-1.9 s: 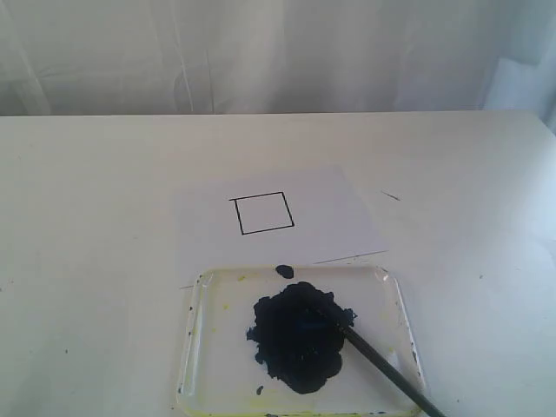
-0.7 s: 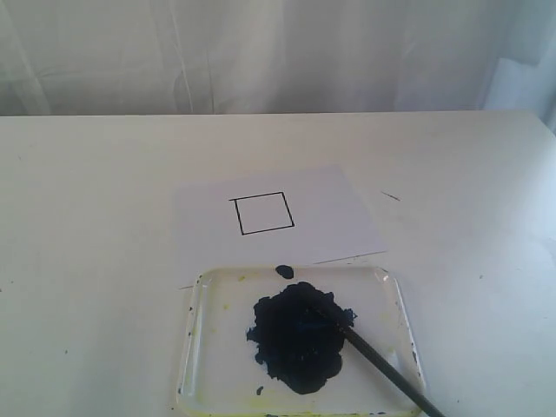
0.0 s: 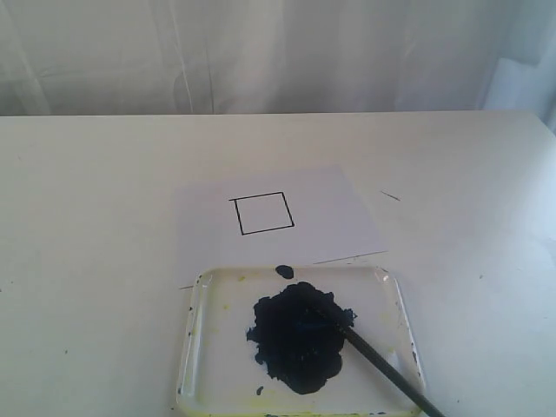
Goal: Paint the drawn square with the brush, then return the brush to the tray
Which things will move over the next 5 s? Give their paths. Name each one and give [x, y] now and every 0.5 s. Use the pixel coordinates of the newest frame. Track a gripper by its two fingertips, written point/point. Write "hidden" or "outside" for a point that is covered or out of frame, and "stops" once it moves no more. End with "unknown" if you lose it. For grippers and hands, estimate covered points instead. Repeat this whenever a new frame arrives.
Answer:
robot's left gripper: outside outside [44, 111]/[73, 106] [130, 141]/[159, 163] [175, 165]/[188, 196] [185, 193]/[196, 224] [189, 210]/[198, 241] stops
robot's right gripper: outside outside outside outside [544, 156]/outside [545, 156]/outside [545, 154]/outside [529, 184]/outside [468, 329]/[512, 310] [449, 371]/[494, 351] [441, 388]/[484, 367]

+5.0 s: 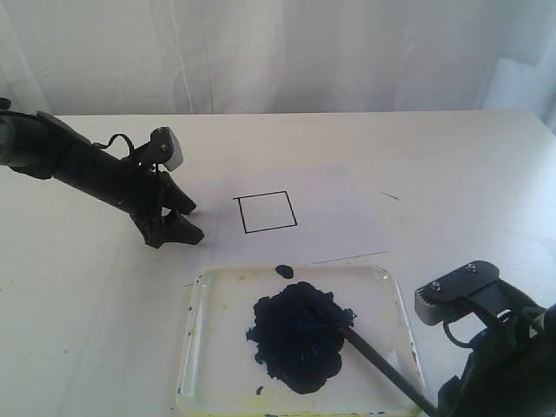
black paintbrush: [398, 380] [398, 380] [398, 380] [398, 379] [399, 378] [398, 382] [403, 389] [412, 349] [397, 256] [371, 206] [345, 203]
robot's right gripper: [441, 388]/[484, 367] [435, 393]/[472, 374] [434, 392]/[471, 372] [423, 392]/[459, 374] [431, 390]/[449, 380] [432, 394]/[441, 389] [430, 399]/[438, 393] [448, 369]/[457, 363] [437, 247]/[445, 243] [405, 187]/[412, 184] [395, 184]/[402, 180]

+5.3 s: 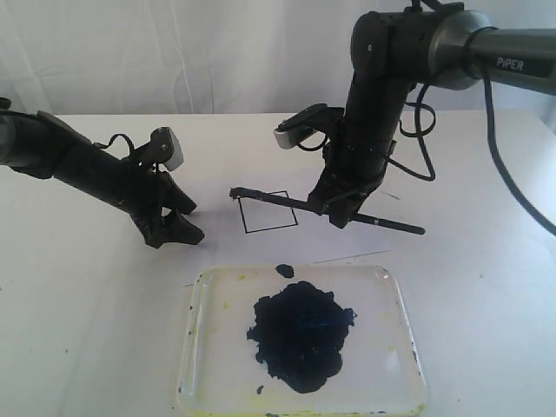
black paintbrush: [327, 211] [334, 209] [334, 217] [334, 219] [336, 222] [339, 226] [339, 229] [339, 232] [335, 224] [338, 226] [339, 233]
white paper with drawn square: [272, 218] [272, 218] [272, 218] [272, 218] [271, 220] [270, 223] [267, 225] [262, 225] [263, 219] [264, 219] [261, 224]
robot's right gripper: [373, 194]/[379, 190] [376, 195]/[382, 190] [376, 202]/[382, 198] [376, 207]/[382, 202] [378, 206]/[384, 202] [378, 211]/[384, 206] [383, 210]/[388, 206] [383, 220]/[389, 216] [378, 211]/[384, 206] [379, 210]/[385, 205] [381, 220]/[385, 215]

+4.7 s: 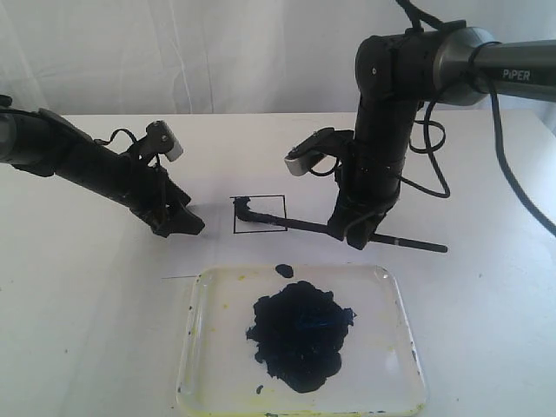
black paintbrush: [341, 231] [338, 234] [344, 232] [344, 234] [345, 235] [347, 224] [344, 208] [337, 209] [330, 217] [324, 223] [318, 219]
white paper with drawn square: [263, 221] [260, 227] [259, 228] [258, 229] [257, 230] [262, 217] [264, 205] [264, 202] [263, 202] [263, 202] [262, 198]
robot's right gripper: [384, 218]/[389, 213] [381, 220]/[386, 215] [395, 219]/[398, 213] [395, 219]/[397, 213] [390, 220]/[394, 214] [391, 216]/[395, 211] [387, 200]/[392, 194] [383, 194]/[390, 189] [365, 197]/[372, 194] [362, 209]/[370, 207] [355, 205]/[363, 203]

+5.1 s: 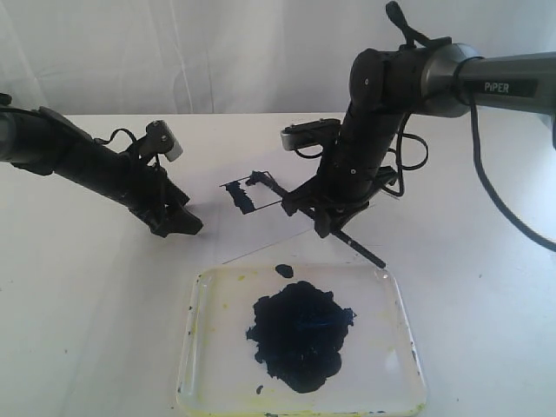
black paintbrush: [317, 218] [305, 221] [311, 226] [318, 221] [315, 221] [309, 222] [305, 224] [311, 229] [307, 217] [310, 209] [316, 206]
white paper with drawn square: [261, 197] [261, 197] [261, 197] [260, 195] [259, 193] [259, 191] [258, 189] [257, 189] [254, 187] stops
robot's right gripper: [353, 204]/[360, 202] [339, 204]/[347, 202] [342, 217]/[350, 215] [351, 208]/[359, 206] [355, 204]/[363, 202] [346, 213]/[353, 210] [342, 207]/[349, 205] [346, 217]/[353, 214] [345, 214]/[353, 211] [352, 192]/[359, 189] [356, 193]/[363, 190]

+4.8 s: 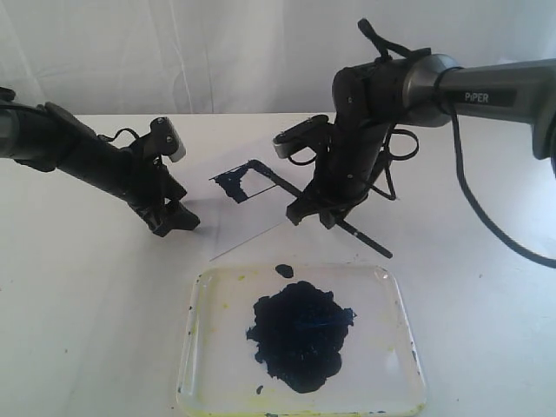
black paintbrush: [318, 208] [314, 204] [319, 215] [325, 216] [319, 202] [315, 207] [318, 213] [324, 217] [333, 218] [335, 218] [338, 219]
white paper with drawn square: [252, 187] [252, 187] [256, 189] [259, 192] [257, 190] [256, 189] [258, 191] [261, 193] [265, 196] stops
robot's right gripper: [358, 195]/[366, 192] [354, 191]/[361, 187] [358, 204]/[365, 201] [364, 208]/[372, 205] [357, 190]/[364, 187] [357, 193]/[364, 190] [356, 202]/[364, 200] [363, 209]/[371, 206] [372, 208]/[379, 205] [372, 204]/[380, 200] [379, 213]/[387, 209]

